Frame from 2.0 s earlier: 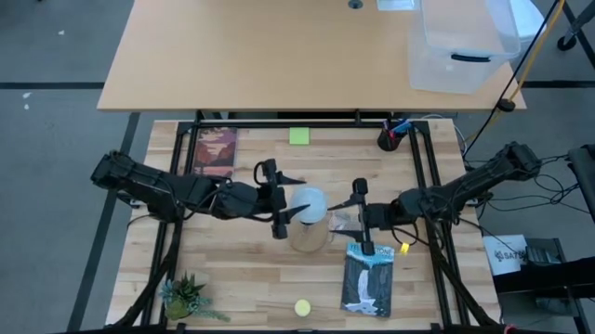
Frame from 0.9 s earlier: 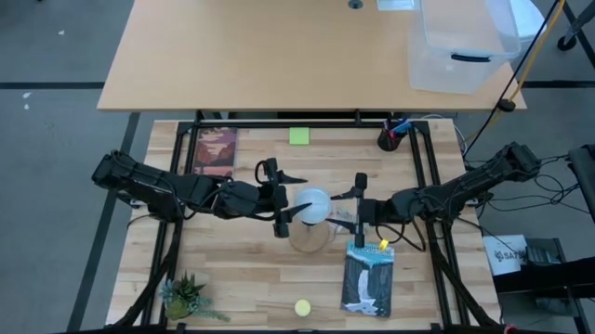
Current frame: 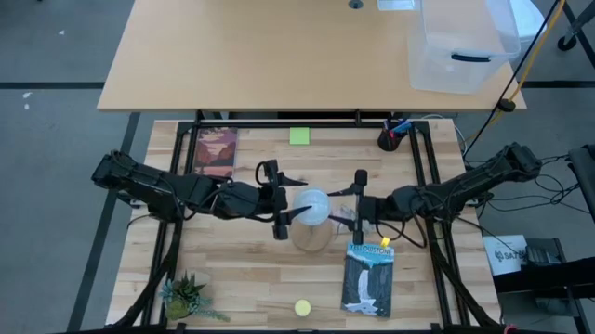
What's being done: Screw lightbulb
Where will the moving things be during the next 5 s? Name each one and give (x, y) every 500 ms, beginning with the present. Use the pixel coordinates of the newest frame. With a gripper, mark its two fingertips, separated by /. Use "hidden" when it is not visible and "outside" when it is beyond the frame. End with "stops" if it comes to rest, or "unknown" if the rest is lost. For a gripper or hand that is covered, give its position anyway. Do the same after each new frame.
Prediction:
robot's left gripper: (309, 183)/(312, 205) (309, 180)/(312, 201) (310, 177)/(314, 199) (311, 182)/(313, 204) (311, 181)/(313, 203) (310, 181)/(313, 203) (310, 181)/(313, 203) (311, 176)/(315, 198) (287, 177)/(291, 197) (286, 208)/(286, 208) (293, 213)/(293, 213)
robot's right gripper: (325, 216)/(326, 197) (328, 222)/(329, 204) (329, 221)/(332, 204) (338, 217)/(343, 199) (342, 206)/(348, 187) (333, 206)/(338, 187) (331, 200)/(336, 181) (331, 200)/(336, 181) (337, 219)/(339, 200) (333, 219)/(334, 209) (332, 202)/(333, 201)

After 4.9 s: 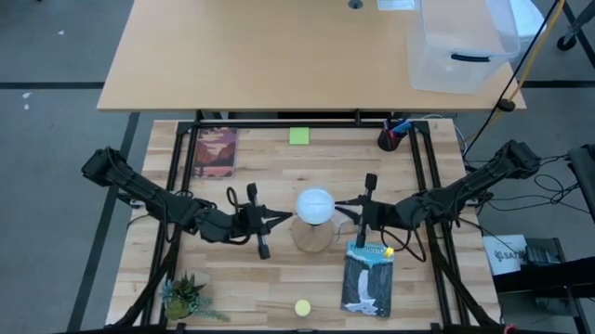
robot's left gripper: (293, 214)/(293, 214) (297, 206)/(297, 206) (298, 201)/(298, 201) (299, 194)/(299, 194) (289, 203)/(289, 203) (297, 211)/(297, 211) (299, 204)/(299, 204) (301, 195)/(301, 195) (299, 190)/(299, 190) (293, 210)/(293, 210) (300, 207)/(300, 207)
robot's right gripper: (332, 205)/(332, 203) (333, 197)/(333, 197) (334, 201)/(334, 201) (336, 209)/(336, 209) (339, 197)/(339, 197) (336, 190)/(336, 190) (335, 194)/(335, 194) (336, 204)/(336, 204) (338, 215)/(338, 215) (337, 194)/(337, 194) (335, 194)/(335, 194)

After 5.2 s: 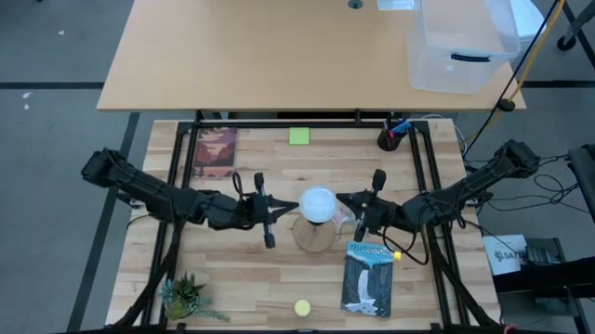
robot's left gripper: (300, 203)/(300, 203) (301, 193)/(301, 193) (293, 210)/(293, 210) (298, 217)/(298, 217) (302, 210)/(302, 210) (303, 192)/(303, 192) (298, 188)/(298, 188) (294, 212)/(294, 212) (300, 211)/(300, 211) (301, 204)/(301, 204) (302, 191)/(302, 191)
robot's right gripper: (336, 196)/(336, 196) (338, 211)/(338, 211) (340, 199)/(340, 199) (335, 188)/(335, 188) (335, 193)/(335, 193) (337, 207)/(337, 207) (339, 209)/(339, 209) (335, 188)/(335, 188) (331, 189)/(331, 189) (332, 196)/(332, 196) (334, 213)/(334, 213)

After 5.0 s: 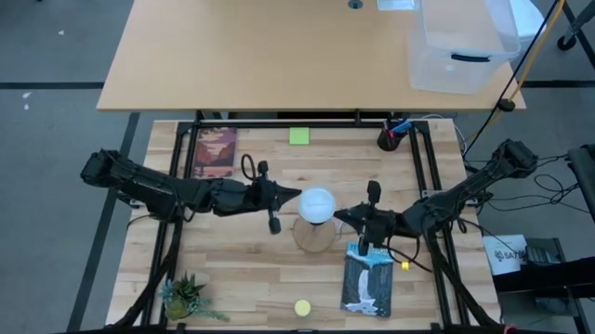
robot's left gripper: (302, 191)/(302, 191) (293, 207)/(293, 207) (302, 214)/(302, 214) (302, 208)/(302, 208) (303, 187)/(303, 187) (298, 200)/(298, 200) (297, 214)/(297, 214) (302, 211)/(302, 211) (302, 197)/(302, 197) (299, 190)/(299, 190) (295, 214)/(295, 214)
robot's right gripper: (334, 213)/(334, 213) (333, 197)/(333, 197) (331, 186)/(331, 186) (331, 196)/(331, 196) (332, 209)/(332, 209) (333, 197)/(333, 197) (331, 191)/(331, 191) (331, 192)/(331, 192) (334, 202)/(334, 202) (334, 210)/(334, 210) (333, 194)/(333, 194)

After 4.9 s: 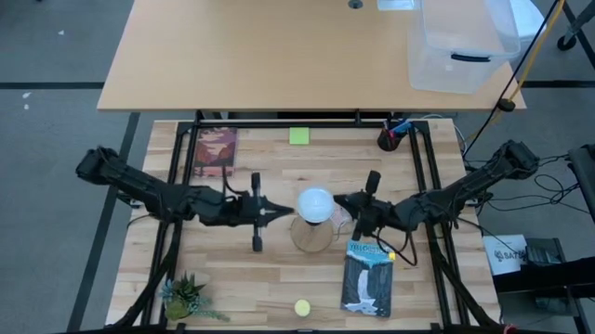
robot's left gripper: (294, 211)/(294, 211) (301, 214)/(301, 214) (302, 207)/(302, 207) (302, 190)/(302, 190) (296, 195)/(296, 195) (302, 217)/(302, 217) (303, 212)/(303, 212) (302, 189)/(302, 189) (300, 196)/(300, 196) (304, 219)/(304, 219) (305, 214)/(305, 214)
robot's right gripper: (333, 197)/(333, 197) (332, 190)/(332, 190) (334, 197)/(334, 197) (335, 212)/(335, 212) (335, 204)/(335, 204) (333, 188)/(333, 188) (333, 196)/(333, 196) (336, 212)/(336, 212) (335, 204)/(335, 204) (332, 191)/(332, 191) (333, 197)/(333, 197)

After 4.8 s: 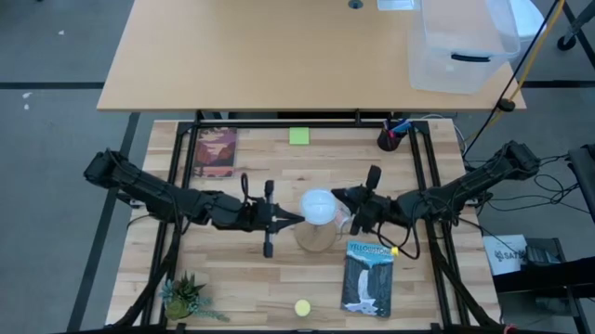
white globe lightbulb: (318, 206) (319, 204) (319, 203) (319, 204) (319, 205) (317, 202) (315, 198) (315, 193) (315, 189) stops
lamp with round wooden base: (316, 229) (316, 228) (316, 228) (316, 228) (316, 228) (315, 226) (314, 221) (313, 218) stops
robot's left gripper: (306, 217)/(306, 217) (303, 204)/(303, 204) (302, 187)/(302, 187) (302, 211)/(302, 211) (307, 223)/(307, 223) (308, 212)/(308, 212) (302, 198)/(302, 198) (302, 201)/(302, 201) (299, 206)/(299, 206) (298, 211)/(298, 211) (296, 200)/(296, 200)
robot's right gripper: (332, 193)/(332, 193) (336, 201)/(336, 201) (337, 209)/(337, 209) (332, 189)/(332, 189) (329, 191)/(329, 191) (330, 191)/(330, 191) (330, 198)/(330, 198) (331, 203)/(331, 203) (321, 211)/(323, 202) (323, 213)/(327, 193) (337, 182)/(340, 174)

